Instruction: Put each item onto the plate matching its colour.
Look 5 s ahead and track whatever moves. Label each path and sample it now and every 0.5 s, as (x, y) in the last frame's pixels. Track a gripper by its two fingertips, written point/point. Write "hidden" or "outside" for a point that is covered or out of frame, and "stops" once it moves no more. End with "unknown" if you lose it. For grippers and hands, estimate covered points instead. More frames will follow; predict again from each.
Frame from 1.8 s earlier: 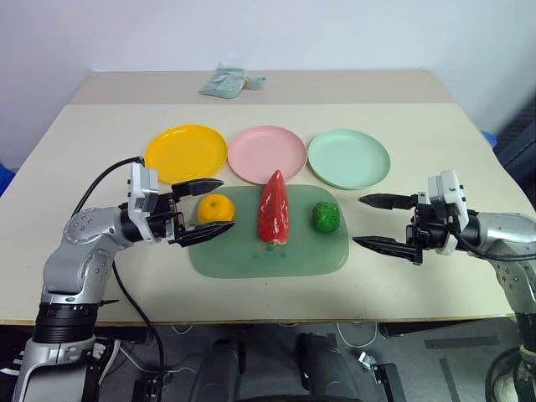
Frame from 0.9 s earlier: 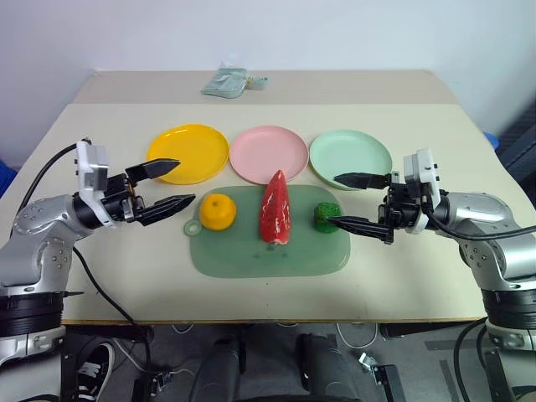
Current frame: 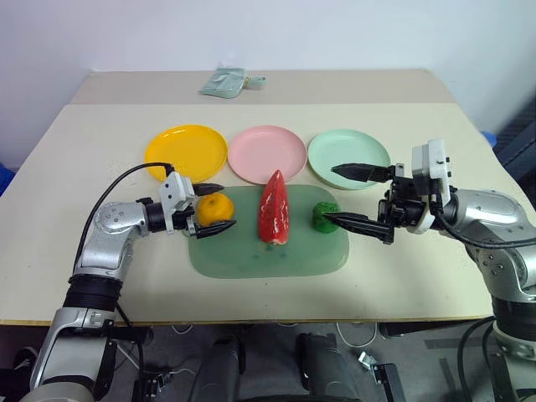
orange fruit: (216, 211) (219, 211) (186, 164) (195, 143) (209, 138) (211, 137) (212, 137) (209, 137) stops
left gripper: (224, 187)/(236, 221) (224, 192)/(239, 219) (180, 152)/(205, 160) (166, 132)/(198, 131) (187, 124)/(218, 133) (211, 147)/(237, 164) (211, 159)/(231, 180) (204, 160)/(221, 186) (198, 167)/(214, 195) (194, 168)/(210, 197) (194, 173)/(207, 204)
right gripper: (331, 169)/(322, 214) (327, 174)/(318, 219) (321, 159)/(306, 198) (318, 153)/(301, 191) (319, 154)/(302, 192) (318, 155)/(302, 191) (314, 143)/(293, 174) (313, 130)/(285, 149) (299, 151)/(269, 172) (279, 177)/(257, 204) (279, 188)/(263, 211)

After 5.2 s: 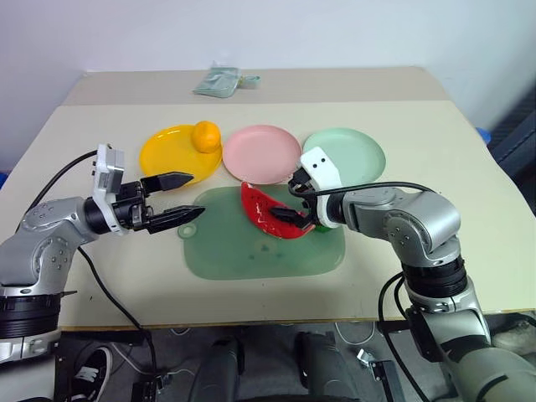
red watermelon slice: (272, 214) (269, 211) (263, 195) (254, 169) (245, 144) (266, 150) (263, 148) (260, 148) (259, 148) (262, 149) (266, 148)
bumpy green vegetable: (322, 217) hidden hidden hidden (317, 216) (322, 217) (322, 210) (325, 185) (342, 165) (343, 157) (347, 160)
left gripper: (194, 177)/(206, 209) (196, 175)/(209, 206) (192, 173)/(209, 202) (186, 163)/(208, 190) (180, 153)/(207, 178) (203, 167)/(220, 199) (222, 177)/(234, 215) (217, 171)/(233, 207) (211, 158)/(232, 189) (204, 166)/(222, 198) (211, 189)/(224, 223)
right gripper: (283, 191)/(269, 210) (280, 198)/(271, 214) (274, 184)/(266, 199) (267, 159)/(258, 172) (259, 134)/(250, 146) (319, 144)/(300, 174) (326, 190)/(312, 216) (327, 174)/(311, 191) (343, 154)/(328, 162) (316, 164)/(301, 203) (318, 218)/(315, 267)

